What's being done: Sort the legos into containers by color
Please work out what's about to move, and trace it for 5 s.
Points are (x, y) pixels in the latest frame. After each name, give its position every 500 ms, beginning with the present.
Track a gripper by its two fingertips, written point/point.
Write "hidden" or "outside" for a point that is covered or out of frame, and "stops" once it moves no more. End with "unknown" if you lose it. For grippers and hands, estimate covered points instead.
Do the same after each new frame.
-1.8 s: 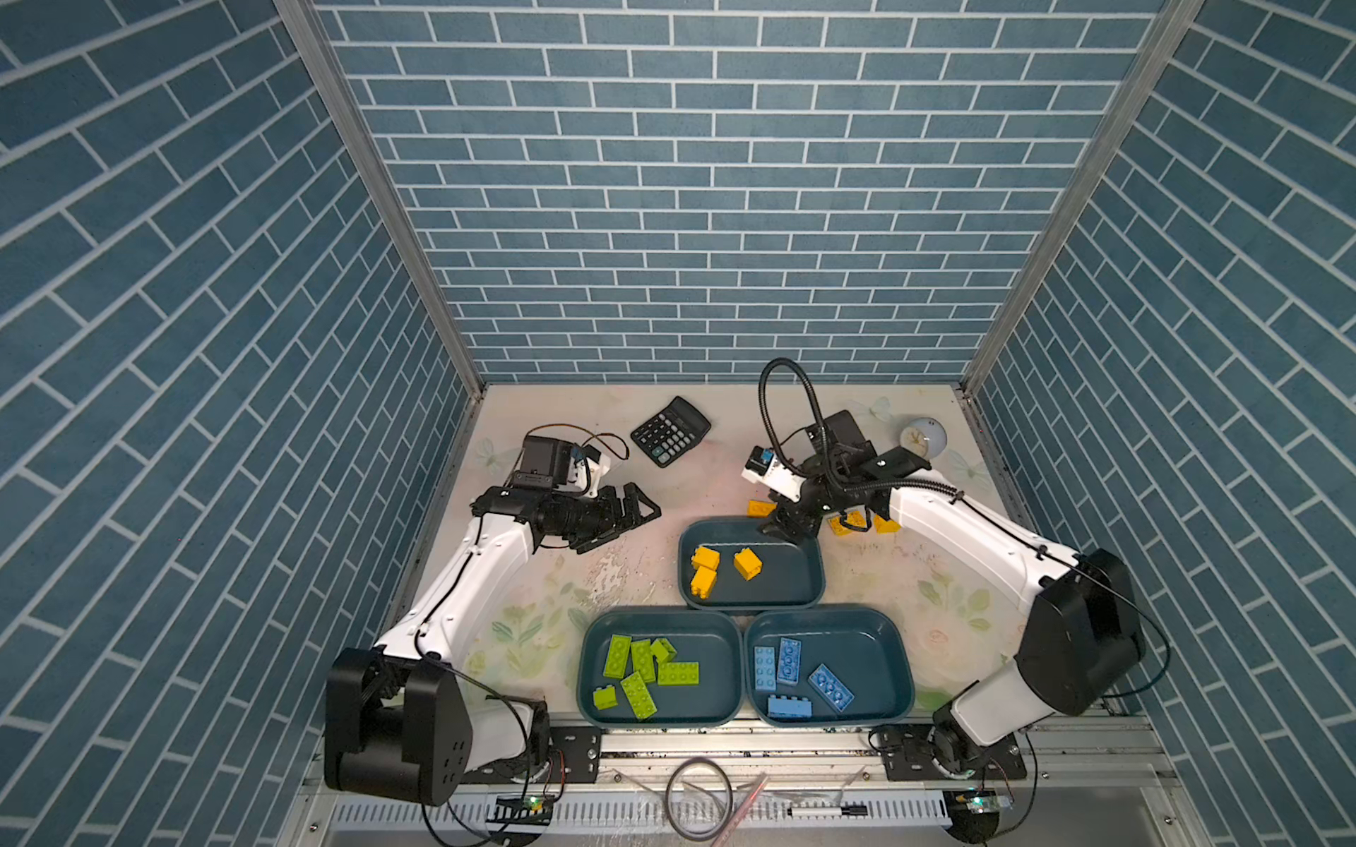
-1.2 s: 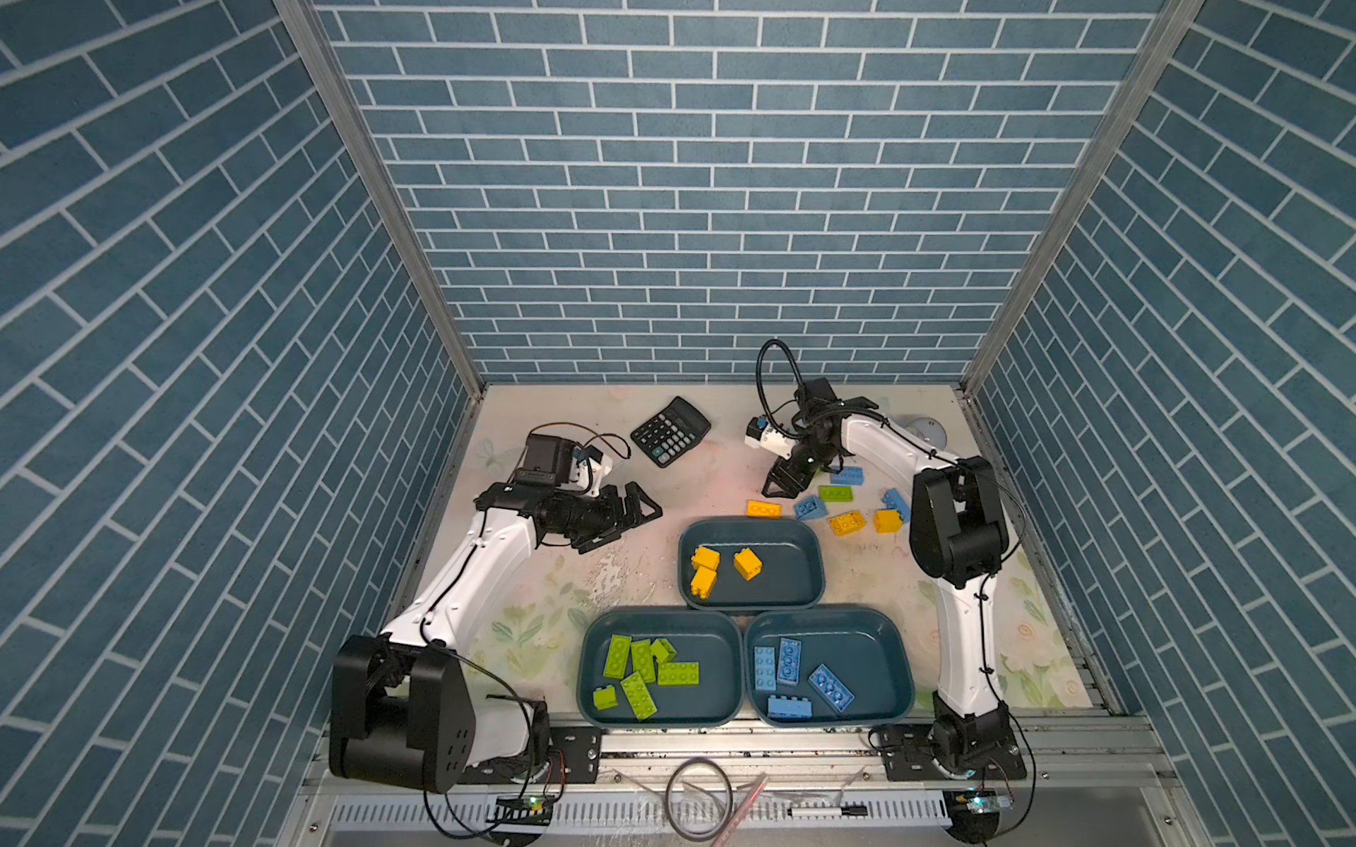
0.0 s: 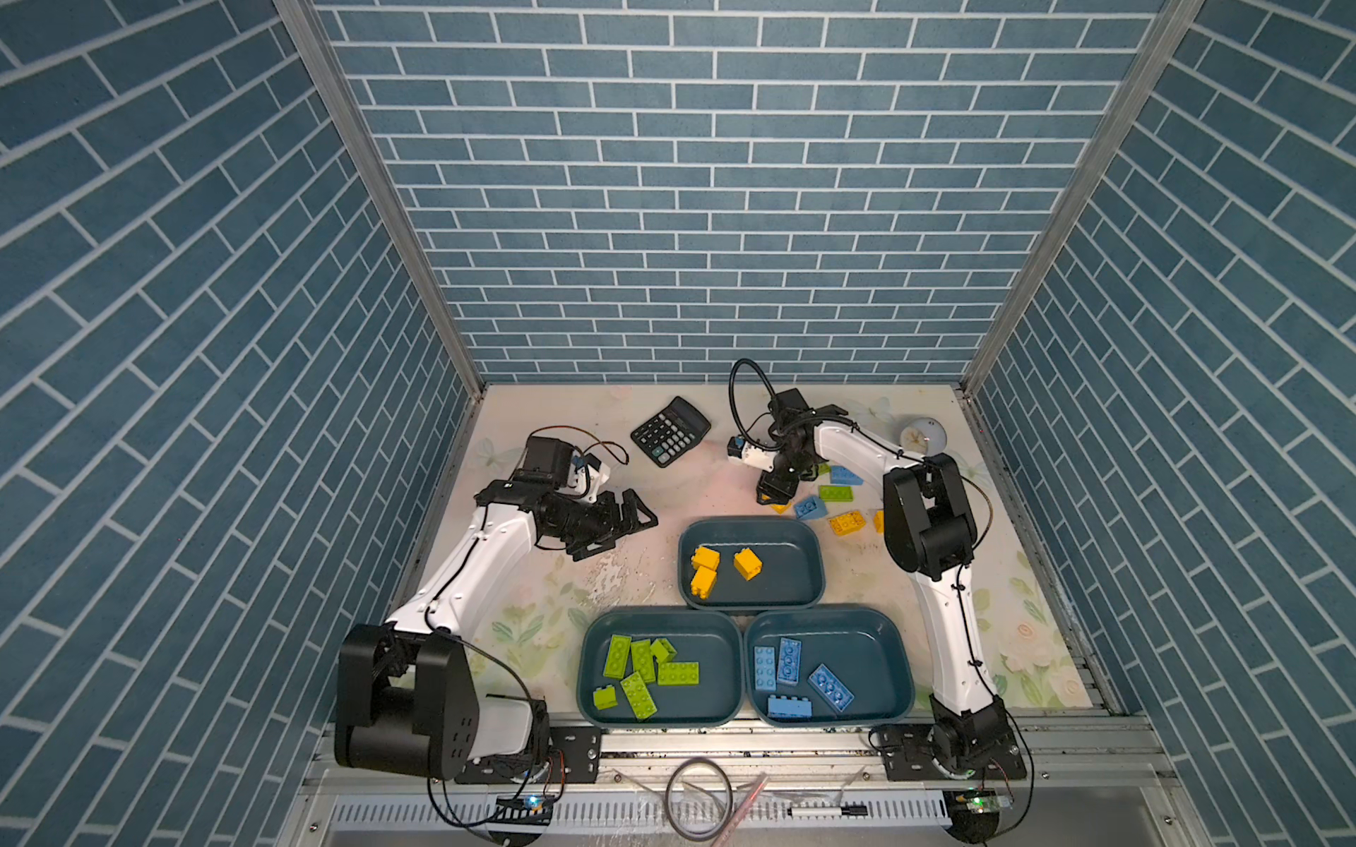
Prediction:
long yellow lego brick: (773, 504) (776, 501) (779, 498) (775, 483) (759, 524) (735, 593) stops
robot's left gripper: (619, 540)/(657, 520) (618, 541)/(656, 522) (618, 534)/(656, 515) (619, 530)/(657, 511) (621, 527)/(658, 508) (624, 518)/(660, 500) (626, 506)/(661, 488) stops
robot's right gripper: (761, 502)/(768, 479) (766, 502)/(777, 481) (775, 505)/(783, 495) (774, 491)/(782, 482) (749, 553)/(753, 538) (752, 558)/(762, 530) (812, 485)/(830, 465) (813, 477)/(825, 455) (813, 480)/(824, 458) (810, 476)/(820, 453) (807, 474)/(812, 464)

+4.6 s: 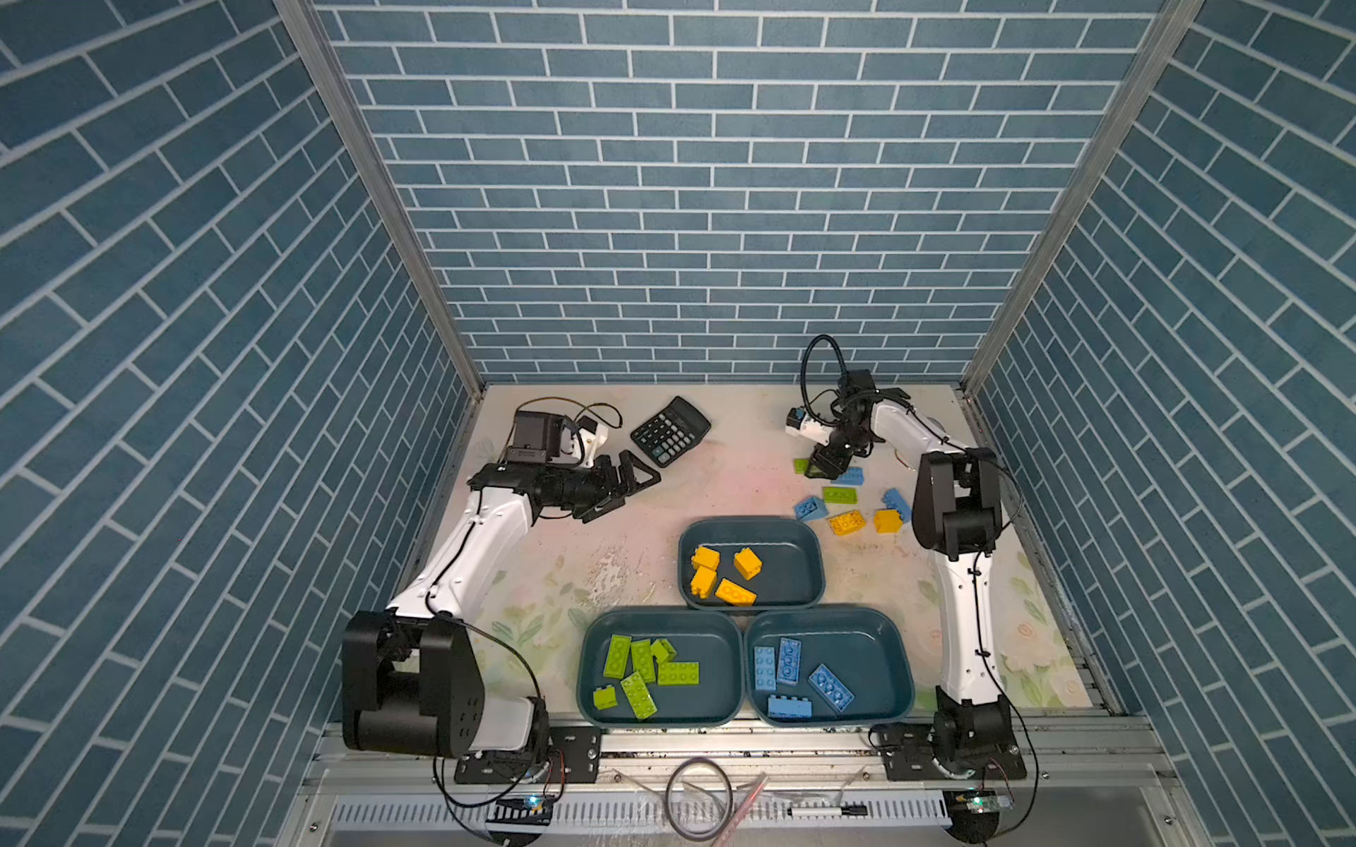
green lego brick: (807, 466) (785, 482) (762, 498) (727, 561) (700, 629) (698, 639) stops
green lego brick: (839, 495) (839, 495) (839, 495) (839, 495) (839, 495) hidden hidden hidden hidden (803, 483) (797, 476)
robot's right gripper: (807, 476)/(817, 455) (807, 474)/(811, 465) (794, 478)/(799, 467) (731, 590)/(731, 573) (706, 649)/(702, 616) (775, 541)/(784, 512) (820, 513)/(830, 489) (818, 520)/(823, 495) (806, 512)/(809, 494) (805, 504)/(807, 490) (805, 497)/(809, 481)

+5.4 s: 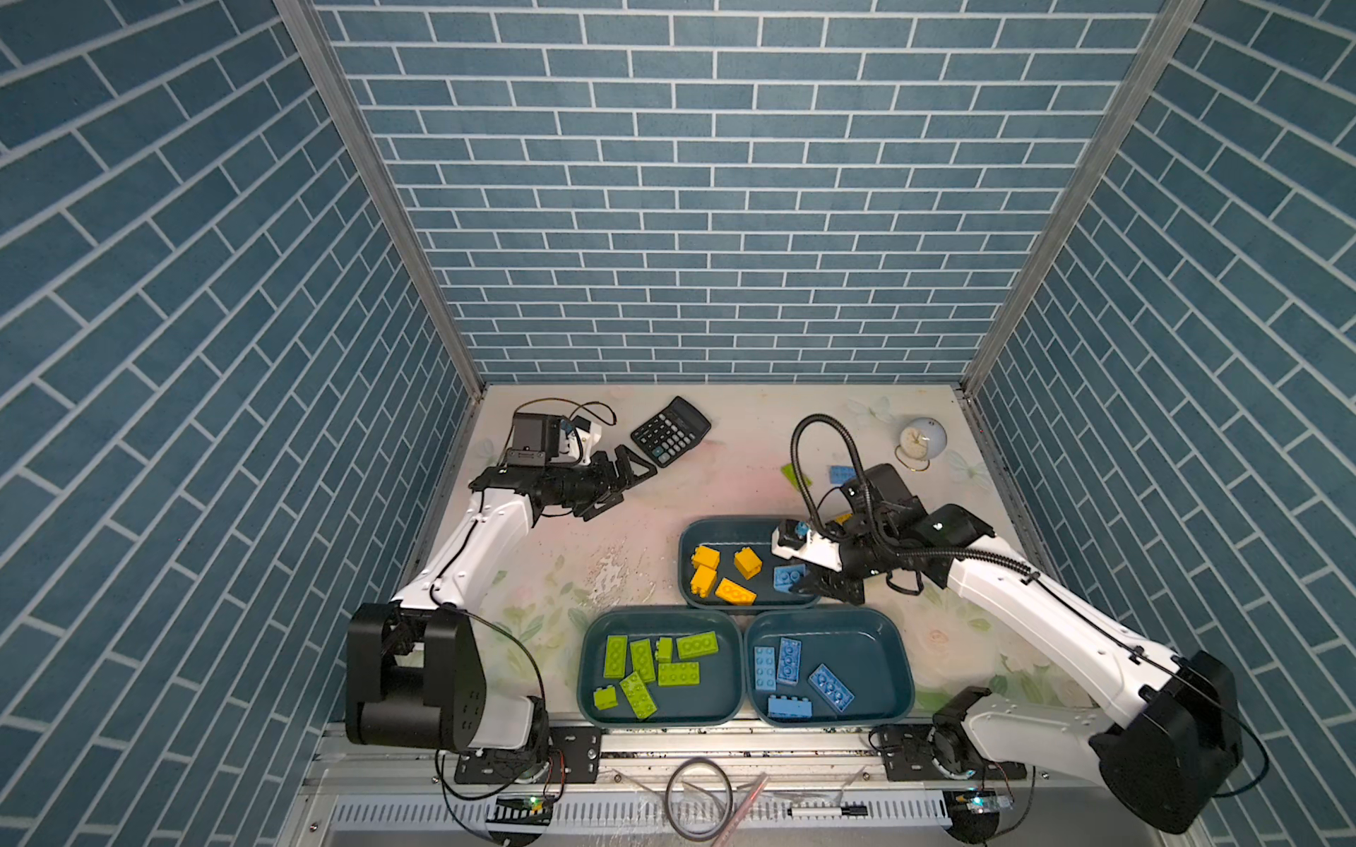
green lego brick: (797, 476) (797, 476) (797, 476) (797, 476) hidden hidden hidden hidden (716, 671) stops
blue lego brick: (790, 578) (828, 644) (843, 642) stops
robot's right gripper: (793, 589)/(793, 570) (821, 659)/(819, 623) (816, 531)/(835, 506) (793, 489)/(819, 478) (787, 475)/(808, 465) (790, 479)/(801, 474) (757, 519)/(767, 508) (716, 638)/(717, 621) (712, 648)/(713, 611) (805, 508)/(822, 484) (837, 479)/(851, 455)

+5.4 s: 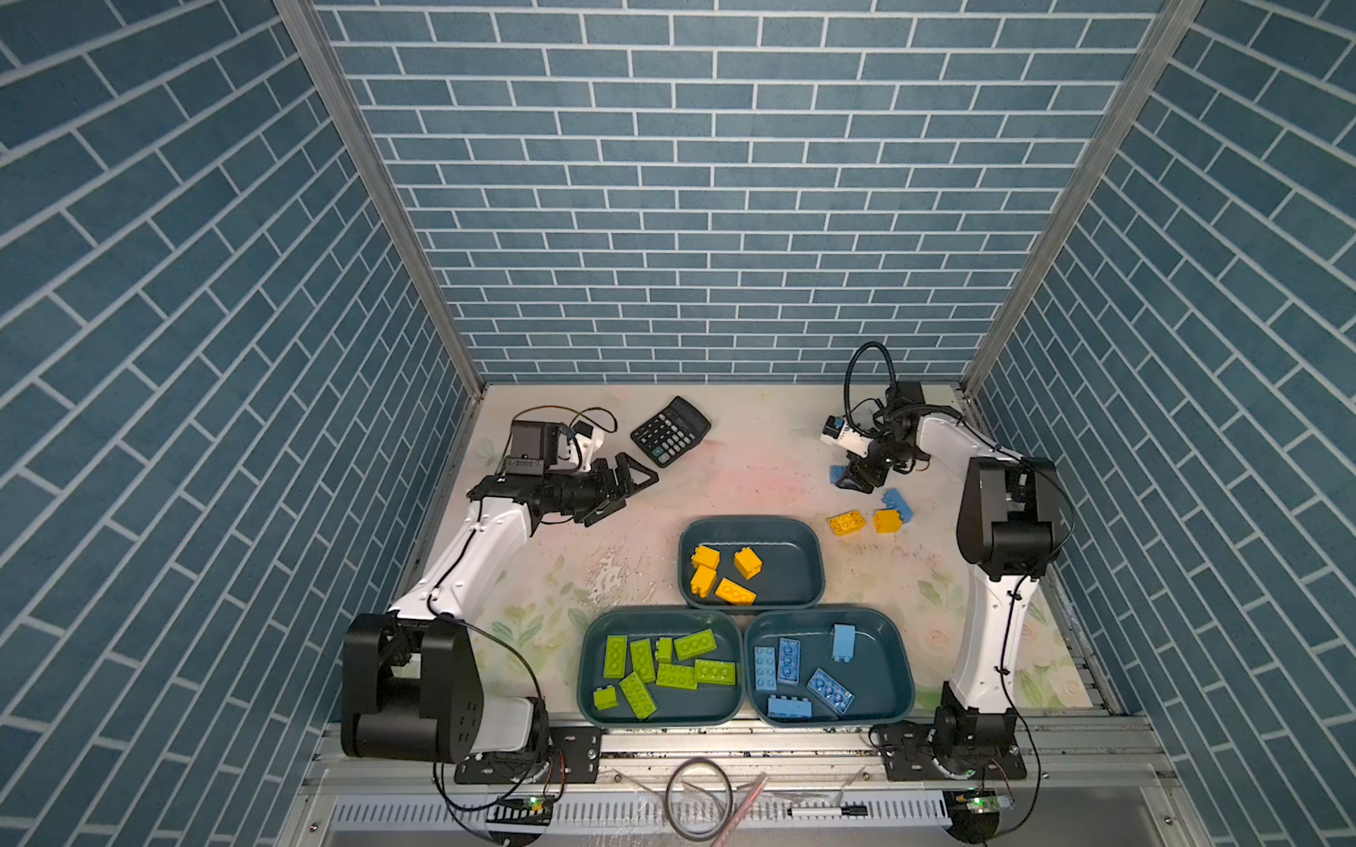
blue lego brick: (845, 474) (847, 477) (835, 498) (822, 610) (824, 649) stops
yellow lego brick: (847, 521) (847, 521) (847, 521) (847, 521) (847, 521) (847, 521) (847, 521) (847, 521) (840, 519) (787, 547) (767, 580)
robot's right gripper: (838, 485)/(848, 459) (838, 484)/(842, 473) (833, 502)/(839, 487) (819, 627)/(820, 606) (831, 629)/(837, 590) (850, 554)/(864, 522) (845, 538)/(854, 506) (841, 533)/(846, 510) (838, 526)/(841, 512) (787, 555)/(788, 537) (761, 586)/(761, 554)

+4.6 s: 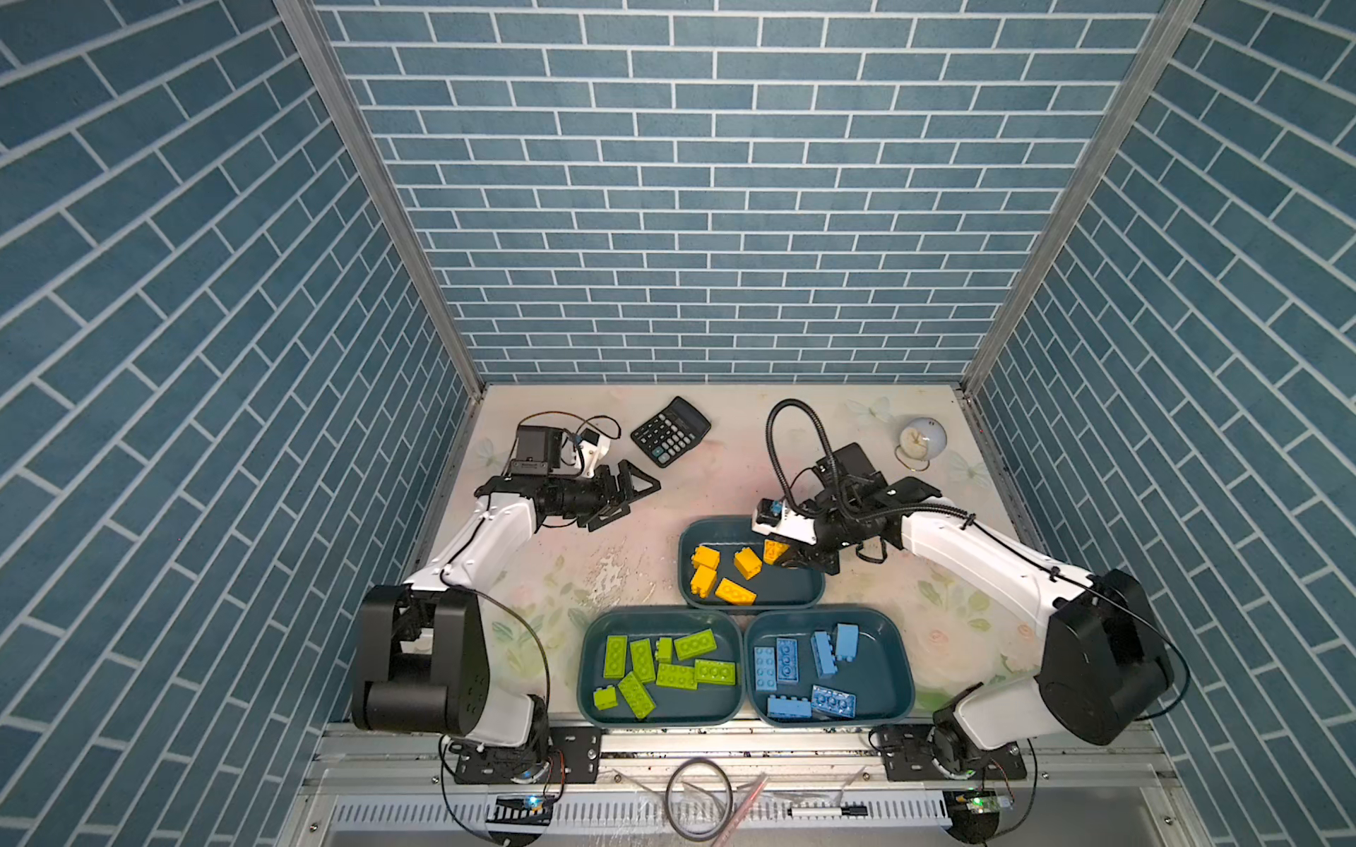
yellow lego brick: (780, 551) (765, 584) stops
small yellow lego brick: hidden hidden hidden hidden (887, 522) (875, 510) (788, 535) (782, 547) stops
robot's right gripper: (778, 562)/(778, 545) (764, 583)/(765, 549) (853, 538)/(866, 508) (876, 538)/(883, 506) (879, 538)/(884, 516) (871, 517)/(875, 502) (785, 549)/(786, 531) (776, 555)/(781, 522) (874, 511)/(897, 486) (886, 508)/(909, 493) (896, 514)/(904, 509)

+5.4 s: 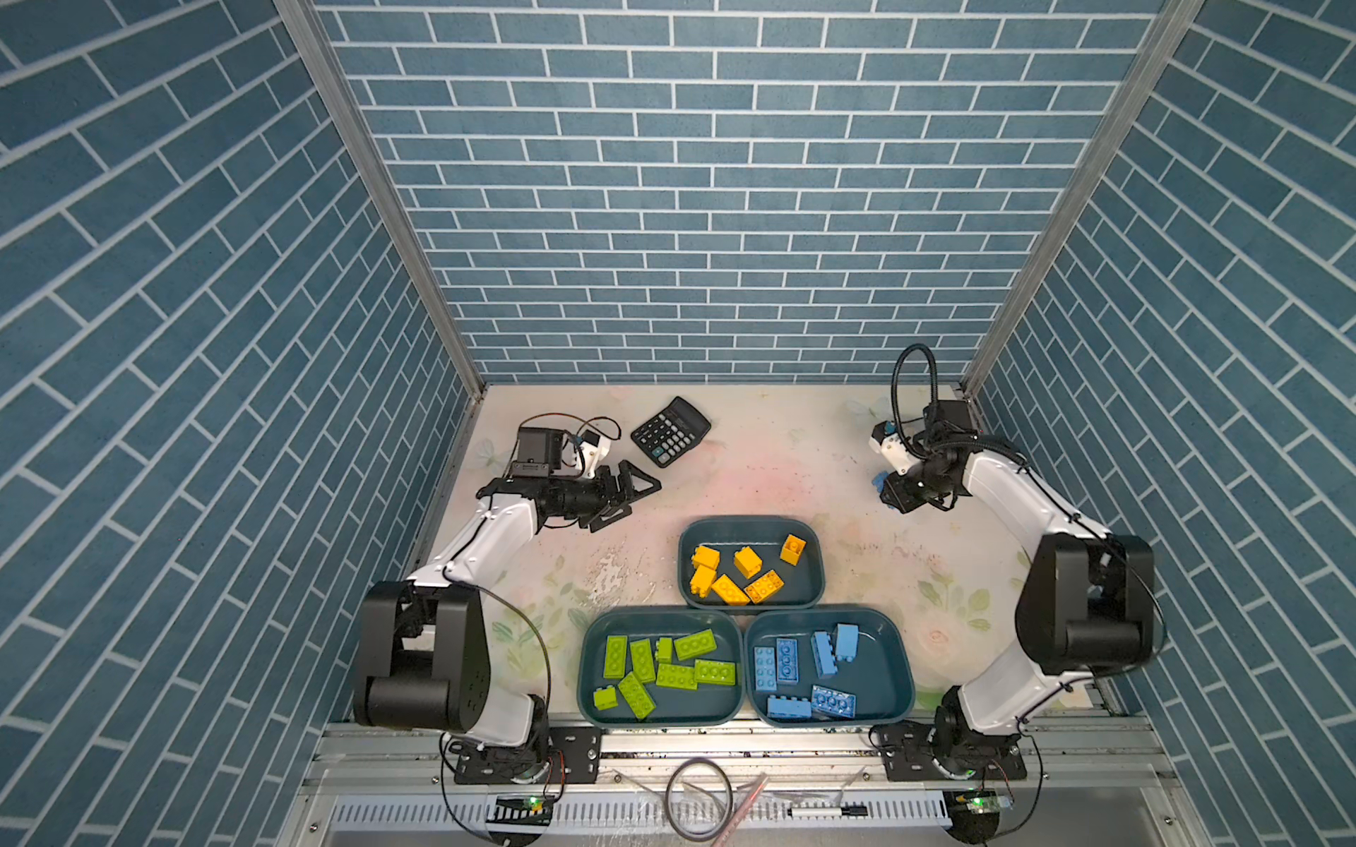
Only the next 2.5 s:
blue lego brick: (888, 485) (826, 557) (835, 642) (856, 686) stops
robot's left gripper: (633, 506)/(659, 486) (634, 507)/(660, 486) (633, 506)/(659, 486) (622, 511)/(653, 494) (536, 501)/(586, 492) (507, 521)/(561, 513)
robot's right gripper: (882, 499)/(891, 494) (822, 572)/(831, 566) (833, 656)/(849, 649) (842, 595)/(876, 589) (895, 516)/(946, 523) (910, 507)/(963, 518)

